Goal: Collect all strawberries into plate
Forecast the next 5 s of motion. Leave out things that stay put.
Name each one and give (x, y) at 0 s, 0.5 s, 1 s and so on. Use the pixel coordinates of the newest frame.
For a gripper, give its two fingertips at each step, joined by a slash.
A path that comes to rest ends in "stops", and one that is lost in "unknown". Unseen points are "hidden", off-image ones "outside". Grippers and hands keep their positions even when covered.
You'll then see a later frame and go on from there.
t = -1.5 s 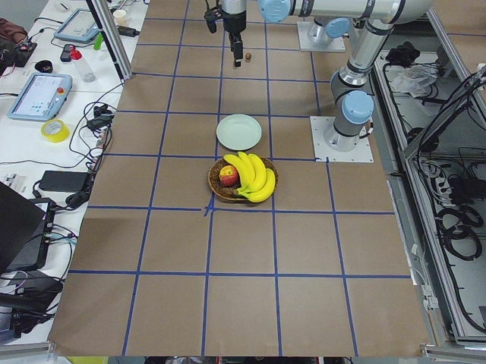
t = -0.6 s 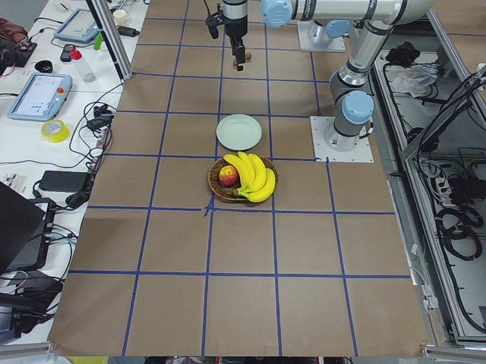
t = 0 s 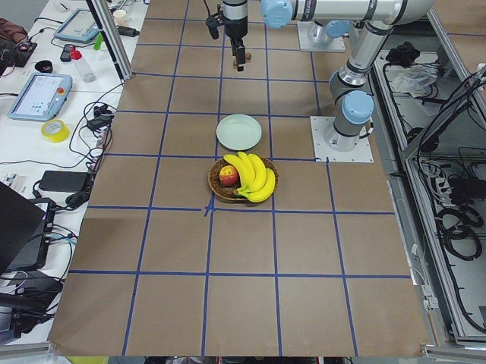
robot's left gripper: (241, 72)/(236, 58) (242, 73)/(237, 59) (242, 74)/(237, 60) (241, 74)/(236, 60) (237, 75)/(233, 61) (235, 76)/(231, 62) (233, 77)/(229, 63) (232, 77)/(228, 63) (233, 75)/(229, 61) (236, 70)/(231, 55) (236, 68)/(232, 53)
robot's right gripper: outside outside outside outside outside outside (226, 9)/outside (230, 41)/(231, 31) (234, 65)/(234, 54) (236, 69)/(236, 60) (236, 68)/(236, 64)

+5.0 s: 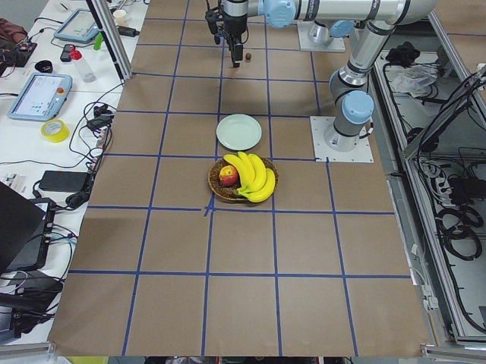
red strawberry: (237, 63) (238, 75) (238, 88) (238, 94) stops
red strawberry: (248, 56) (248, 56) (248, 56) (248, 56) (248, 56) (248, 56) (248, 56) (248, 56) (243, 67) (237, 81) (235, 84)
robot's right gripper: (236, 68)/(236, 64) (238, 80)/(240, 78) (240, 94)/(242, 92) (234, 86)/(238, 78) (233, 59)/(235, 48) (244, 58)/(246, 48) (248, 62)/(249, 54) (246, 62)/(247, 58) (239, 76)/(240, 73) (238, 86)/(239, 81) (231, 68)/(232, 58)

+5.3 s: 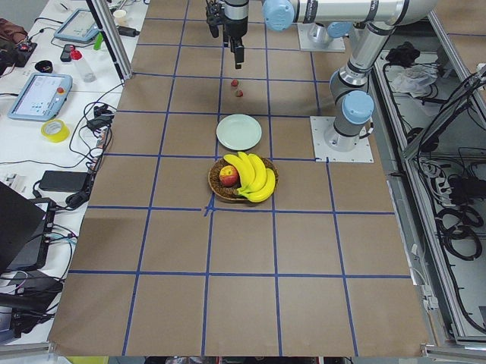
robot's right gripper: (227, 49)/(228, 38) (232, 32)/(232, 22) (239, 36)/(238, 27) (237, 38)/(237, 30) (235, 35)/(235, 32) (235, 35)/(235, 33) (232, 48)/(232, 47) (226, 70)/(227, 69) (230, 84)/(230, 82) (228, 77)/(230, 71) (220, 31)/(223, 21)

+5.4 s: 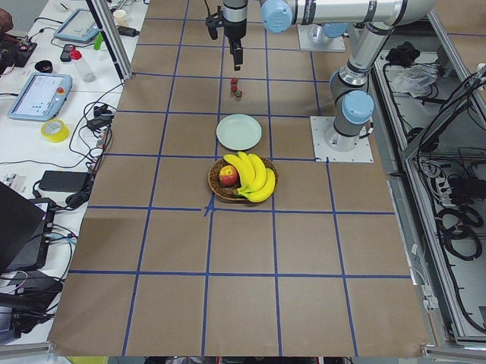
red strawberry: (234, 88) (234, 88) (234, 88) (234, 88) (233, 88) (232, 88) (231, 89) (226, 84) (220, 78) (215, 86) (215, 116)
robot's left gripper: (237, 71)/(233, 56) (234, 75)/(230, 60) (228, 78)/(226, 63) (226, 87)/(228, 71) (225, 91)/(231, 75) (225, 92)/(234, 78) (230, 94)/(238, 81) (232, 93)/(238, 85) (226, 85)/(230, 80) (206, 85)/(210, 81) (208, 123)/(210, 117)

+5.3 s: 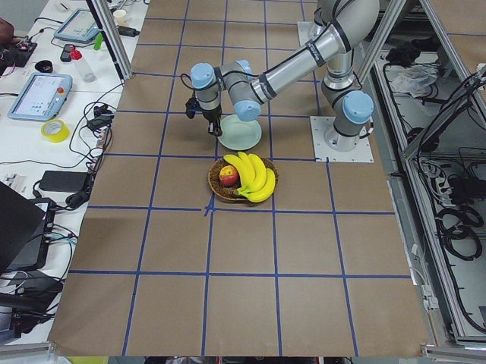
red strawberry: hidden hidden hidden hidden hidden (238, 93) (238, 93) (238, 93) (238, 93) (234, 98) (225, 109)
red strawberry: (215, 132) (218, 134) (221, 136) (225, 139) stops
robot's left gripper: (218, 136)/(219, 130) (228, 138)/(228, 133) (235, 139)/(233, 127) (230, 129)/(225, 113) (229, 108)/(225, 93) (237, 99)/(230, 85) (242, 101)/(233, 88) (245, 100)/(236, 88) (244, 99)/(239, 92) (233, 94)/(230, 90) (222, 106)/(220, 102)

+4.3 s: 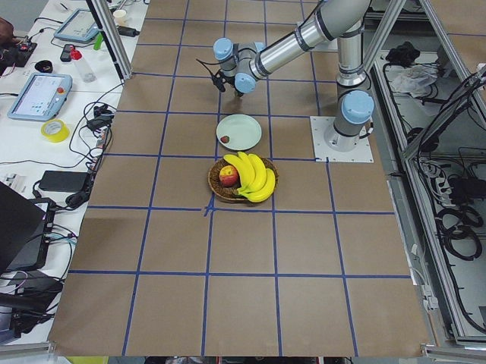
red strawberry: (238, 93) (229, 104) (225, 115) (232, 125) (236, 130) stops
robot's left gripper: (240, 96)/(237, 92) (223, 97)/(220, 93) (228, 119)/(226, 114) (240, 129)/(238, 124) (238, 132)/(234, 119) (227, 111)/(223, 95) (229, 90)/(222, 77) (232, 85)/(225, 72) (234, 87)/(228, 75) (235, 88)/(229, 77) (234, 85)/(232, 81)

